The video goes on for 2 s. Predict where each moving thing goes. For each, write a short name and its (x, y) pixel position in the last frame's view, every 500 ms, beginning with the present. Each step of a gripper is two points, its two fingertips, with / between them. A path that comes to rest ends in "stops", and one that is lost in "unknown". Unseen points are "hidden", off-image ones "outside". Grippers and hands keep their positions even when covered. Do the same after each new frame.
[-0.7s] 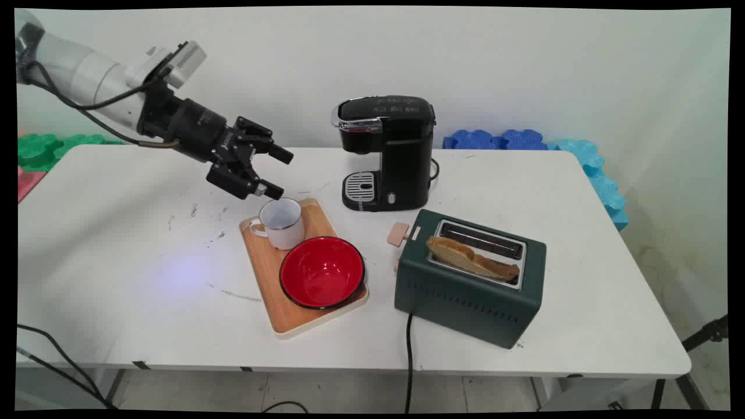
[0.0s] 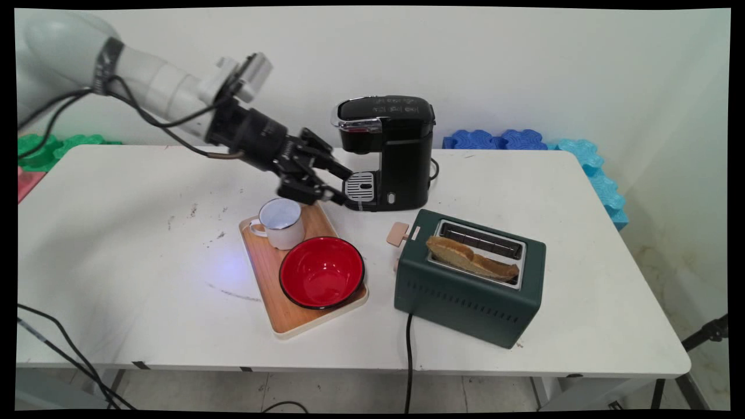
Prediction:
black robot gripper: (354, 178)/(354, 207) (375, 197)/(372, 214) (396, 215)/(391, 221) (404, 226)/(400, 232) (409, 236)/(404, 242)

